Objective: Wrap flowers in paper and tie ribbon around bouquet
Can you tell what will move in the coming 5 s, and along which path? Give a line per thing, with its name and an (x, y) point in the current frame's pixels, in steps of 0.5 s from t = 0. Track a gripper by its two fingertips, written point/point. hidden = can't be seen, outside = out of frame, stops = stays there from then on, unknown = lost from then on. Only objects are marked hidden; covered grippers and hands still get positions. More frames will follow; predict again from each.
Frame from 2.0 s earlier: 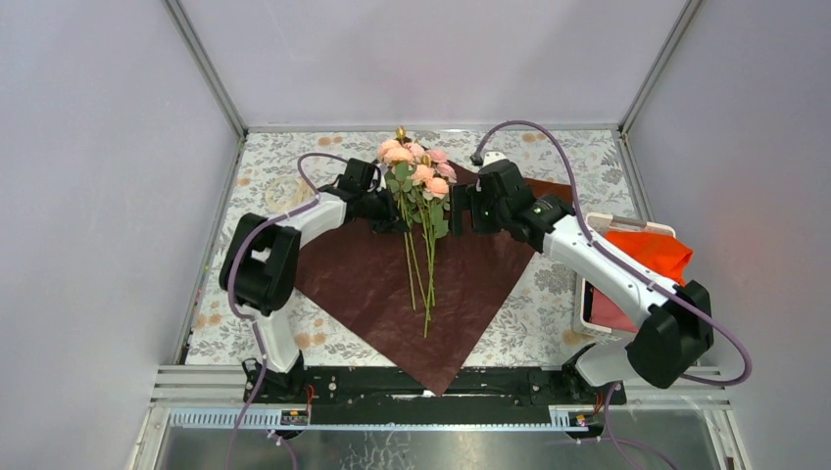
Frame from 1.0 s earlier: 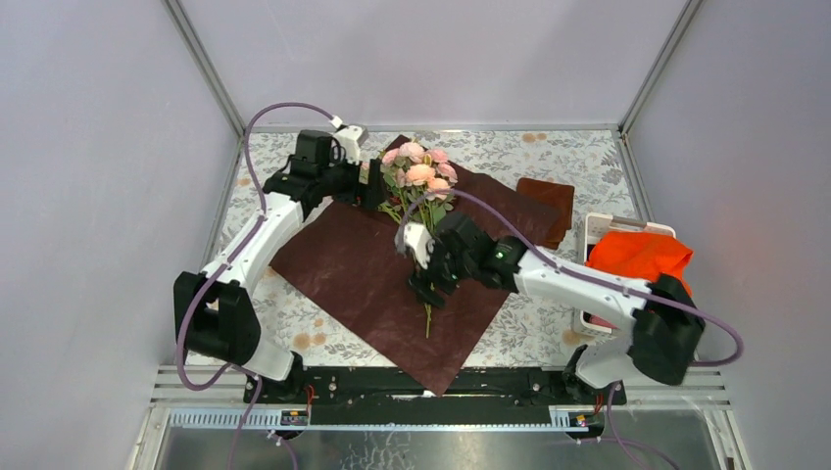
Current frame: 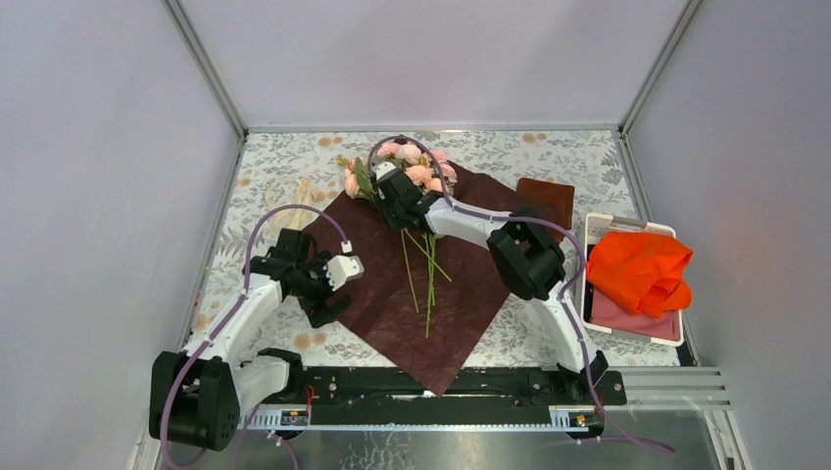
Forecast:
robot's left gripper: (323, 288)/(335, 318) (324, 288)/(336, 318) (325, 287)/(337, 317) (336, 283)/(346, 315) (392, 320)/(381, 356) (417, 353)/(395, 385) (419, 369)/(405, 387) (417, 372)/(408, 385) (422, 344)/(416, 356) (423, 331)/(423, 331) (418, 330)/(418, 330)
robot's right gripper: (389, 222)/(398, 216) (399, 224)/(399, 224) (406, 220)/(406, 220) (410, 234)/(429, 233) (445, 306)/(461, 294) (462, 336)/(465, 309) (461, 335)/(462, 309) (459, 334)/(461, 308) (460, 331)/(462, 304) (457, 328)/(459, 298) (451, 337)/(454, 308)

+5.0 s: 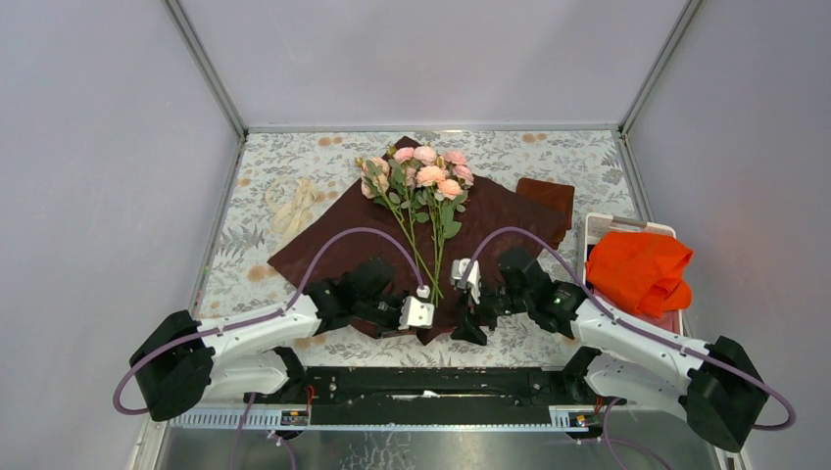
robot's left gripper: (418, 330)/(418, 330) (417, 331)/(417, 331) (410, 305)/(406, 340) (415, 312)/(416, 327) (412, 296)/(412, 296) (406, 289)/(406, 289) (399, 272)/(408, 293) (393, 274)/(396, 287) (416, 323)/(416, 325) (416, 334)/(415, 337) (421, 323)/(421, 323)
robot's right gripper: (451, 336)/(454, 306) (446, 327)/(448, 320) (445, 317)/(445, 317) (446, 310)/(446, 310) (442, 317)/(449, 308) (453, 316)/(458, 312) (467, 313)/(467, 313) (470, 312)/(470, 312) stops

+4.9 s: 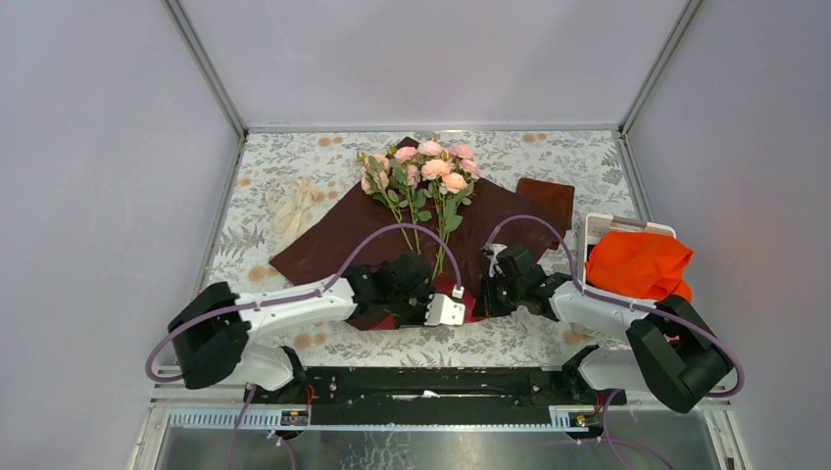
robot's left gripper: (427, 322)/(427, 322) (387, 333)/(387, 333) (355, 332)/(355, 332) (415, 298)/(415, 298) (425, 300)/(426, 300) (425, 300)/(425, 301) (438, 300)/(438, 301) (456, 296)/(456, 296) (455, 293)/(455, 293) (453, 292)/(454, 293) (425, 259)/(439, 281)
robot's right gripper: (474, 313)/(474, 313) (476, 313)/(476, 313) (477, 313)/(477, 313) (476, 314)/(476, 314) (482, 303)/(496, 302) (485, 313)/(504, 321) (492, 311)/(493, 311) (496, 299)/(496, 299) (483, 301)/(499, 311) (489, 301)/(489, 301) (500, 296)/(500, 296)

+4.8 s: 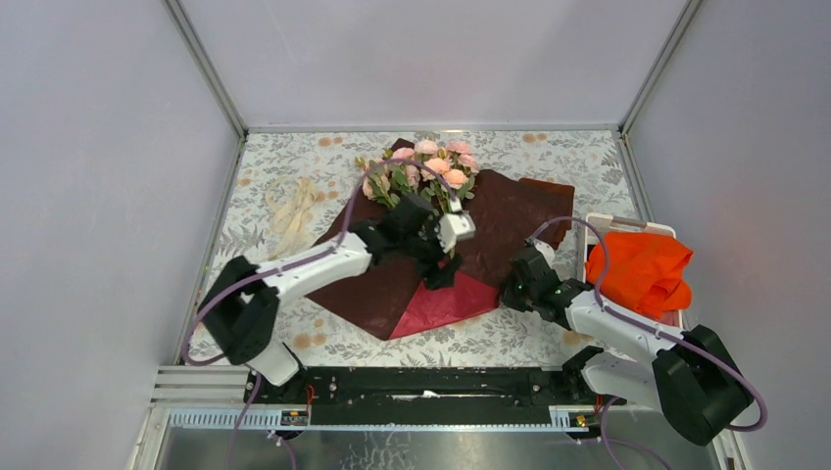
brown and red wrapping paper: (421, 247) (421, 247) (421, 248) (415, 249) (400, 251) (388, 253) stops
robot's left gripper: (442, 259)/(453, 283) (416, 285)/(432, 302) (429, 300)/(429, 300) (426, 299)/(426, 299) (423, 295)/(423, 295) (403, 269)/(416, 275) (424, 192)/(445, 212) (453, 186)/(479, 203) (446, 184)/(457, 191) (455, 198)/(455, 198) (376, 211)/(376, 211)
robot's right gripper: (498, 297)/(498, 297) (503, 299)/(503, 299) (499, 295)/(499, 295) (475, 286)/(475, 286) (428, 301)/(428, 301) (427, 308)/(427, 308) stops

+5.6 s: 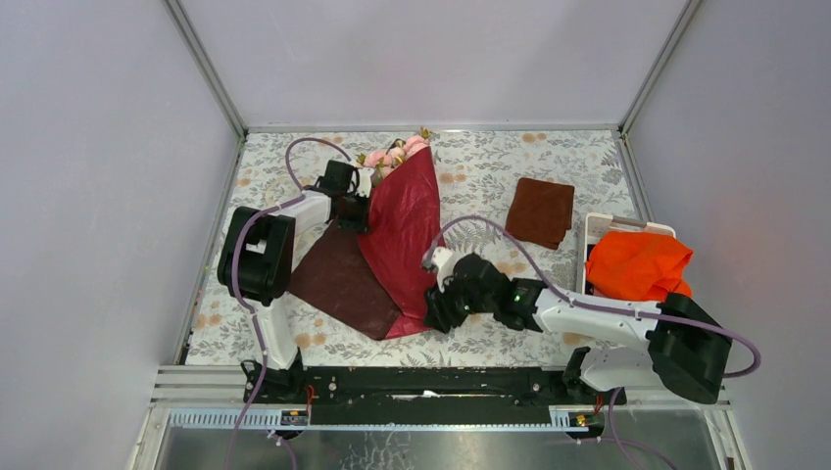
brown and red wrapping paper: (380, 254) (382, 254) (382, 254) (382, 254) (382, 254) (382, 254) (383, 254) (391, 252) (390, 252) (399, 244) (408, 241)
robot's left gripper: (366, 229)/(366, 229) (367, 228)/(367, 228) (368, 228)/(368, 228) (368, 228)/(368, 228) (357, 223)/(381, 231) (281, 270)/(310, 282) (299, 278)/(319, 291) (324, 287)/(324, 287) (313, 282)/(319, 286) (324, 275)/(324, 275) (400, 230)/(400, 230)
robot's right gripper: (424, 321)/(432, 311) (429, 310)/(429, 309) (419, 275)/(420, 274) (443, 253)/(444, 253) (406, 299)/(406, 299) stops

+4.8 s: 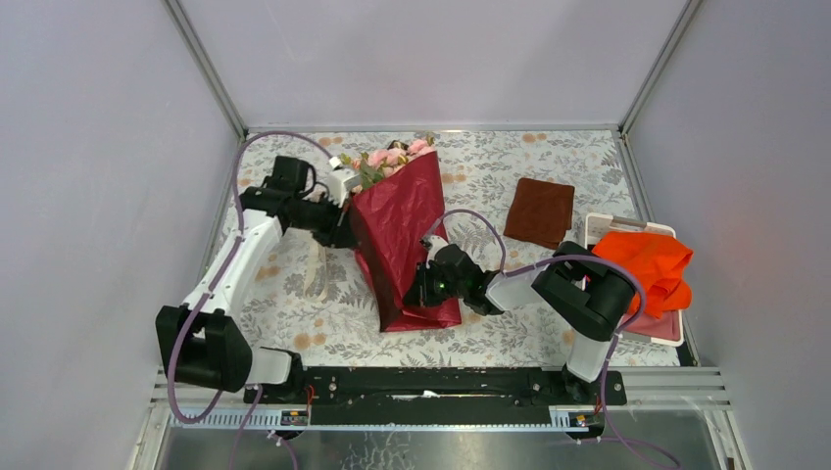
pink flower bunch: (397, 196) (400, 196) (401, 197) (405, 196) (416, 196) stops
brown and red wrapping paper: (404, 240) (413, 241) (416, 241) (415, 241) (421, 243) stops
robot's left gripper: (358, 244)/(358, 244) (437, 224)/(437, 224) (436, 240)/(436, 240) (440, 237)/(440, 237) (453, 244)/(453, 244) (451, 246)/(451, 246) (452, 246)/(452, 246) (450, 244)/(452, 246) (435, 225)/(441, 238) (432, 297)/(432, 304) (416, 332)/(413, 342)
robot's right gripper: (405, 301)/(405, 301) (409, 304)/(409, 304) (441, 310)/(441, 310) (449, 308)/(450, 308) (433, 316)/(433, 316) (457, 307)/(471, 306) (450, 271)/(468, 273) (444, 271)/(444, 271) stops

